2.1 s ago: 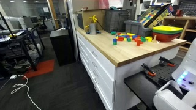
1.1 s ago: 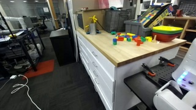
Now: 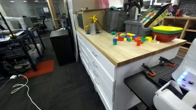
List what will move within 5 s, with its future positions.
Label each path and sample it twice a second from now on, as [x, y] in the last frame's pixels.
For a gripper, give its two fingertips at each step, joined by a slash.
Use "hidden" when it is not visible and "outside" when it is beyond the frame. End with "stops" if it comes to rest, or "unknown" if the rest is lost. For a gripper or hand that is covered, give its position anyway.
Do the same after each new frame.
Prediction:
gripper: [139, 14]/[129, 17] [137, 21]/[127, 23] [135, 25]/[125, 27] [136, 27]/[126, 28] [134, 30]/[124, 31] [133, 36]/[123, 36] [134, 38]/[125, 37] [133, 38]/[124, 38] stops

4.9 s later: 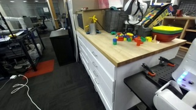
gripper: [133, 39]/[124, 38] [132, 39]/[125, 38] [130, 40]/[127, 40] [131, 40]/[128, 40] [130, 38]/[127, 38] [131, 41]/[128, 41] [134, 40]/[127, 40] [135, 40]/[128, 41] [132, 41]/[129, 41] [132, 39]/[128, 39] [130, 38]/[127, 38]

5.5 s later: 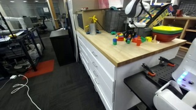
green block: [129, 42] [128, 42] [128, 42] [128, 42] [127, 39] [125, 37] [123, 35] [120, 34] [118, 34] [116, 34] [115, 33]
gripper: [130, 41]/[127, 42] [130, 42]/[125, 43] [130, 43]/[126, 44] [130, 43]/[127, 43] [128, 40]/[126, 40] [126, 38]/[124, 38] [123, 36]/[121, 36] [122, 36]/[119, 36] [119, 35]/[116, 36] [117, 35]/[114, 35] [116, 35]/[114, 35]

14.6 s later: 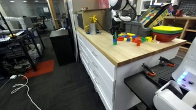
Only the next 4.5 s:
gripper: [117, 38]/[114, 39] [118, 38]/[113, 38] [119, 36]/[111, 37] [118, 36]/[111, 37] [116, 38]/[112, 38] [114, 37]/[114, 37] [114, 37]/[112, 37] [115, 35]/[109, 35] [115, 35]/[110, 35] [115, 35]/[111, 35]

